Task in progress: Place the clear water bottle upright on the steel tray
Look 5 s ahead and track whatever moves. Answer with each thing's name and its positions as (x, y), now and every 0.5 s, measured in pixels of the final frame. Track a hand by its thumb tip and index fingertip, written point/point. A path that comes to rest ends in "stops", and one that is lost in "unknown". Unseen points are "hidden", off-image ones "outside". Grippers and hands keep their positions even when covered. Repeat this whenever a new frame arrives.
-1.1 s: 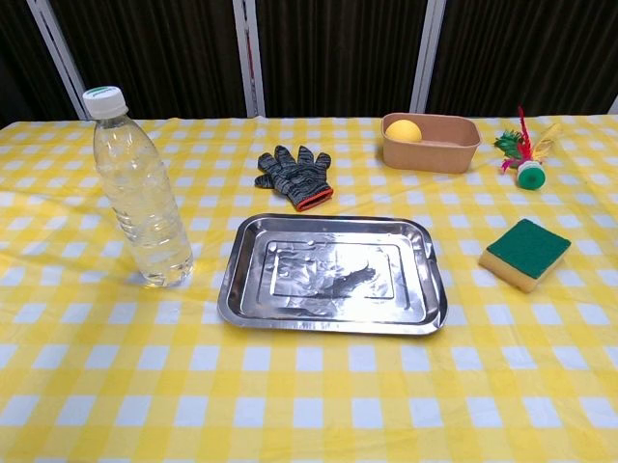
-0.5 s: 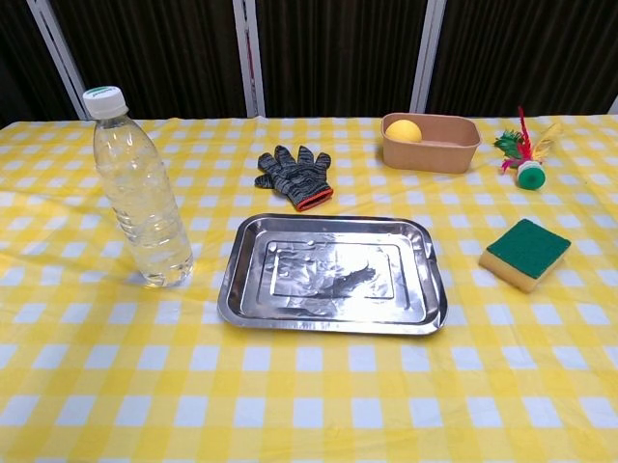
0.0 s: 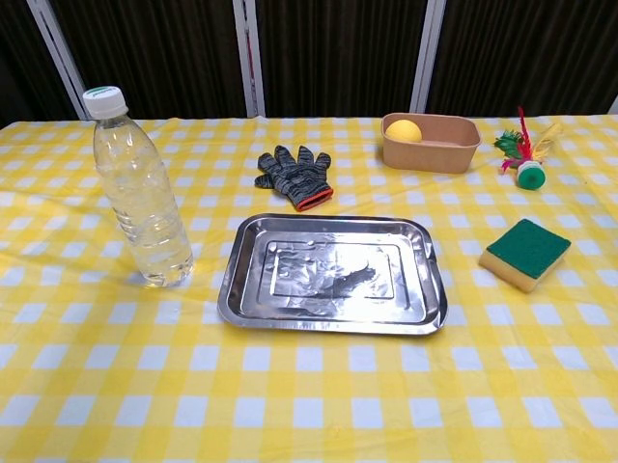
clear water bottle: (140, 192) (140, 192) (140, 192) (140, 192) (145, 192) (160, 186) (180, 172) (247, 159) (320, 99) (284, 101) (268, 94)
robot hand: outside outside (30, 211)/(32, 128) (106, 231)/(108, 158) (159, 238)/(159, 178) (185, 222)/(189, 186) (207, 205)/(210, 175) (271, 195)/(273, 165) (350, 131)/(347, 99) (313, 139)/(311, 106) (296, 135)/(295, 99)

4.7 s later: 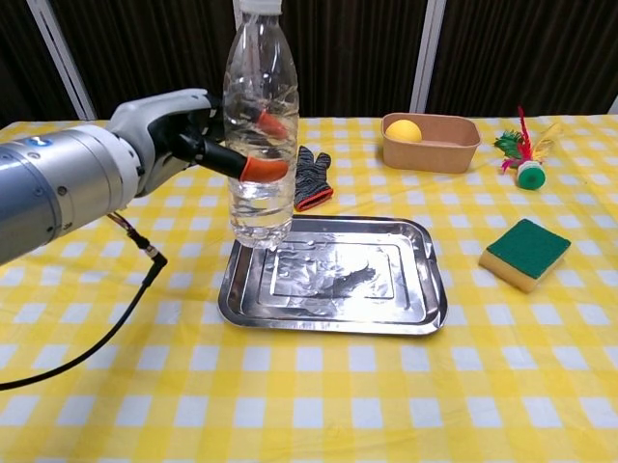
clear water bottle: (262, 125) (272, 74) (259, 96) (308, 135) (250, 122) (203, 122) (257, 145) (229, 134) (288, 143) (323, 171) (338, 200)
robot hand: (287, 168)/(286, 134) (303, 113)/(301, 76) (288, 137)/(289, 102) (335, 179)/(335, 146) (277, 164)/(280, 130) (231, 161)/(236, 127) (285, 186)/(289, 152) (255, 177)/(258, 143) (312, 184)/(310, 150) (345, 211)/(341, 176) (358, 240)/(355, 203)

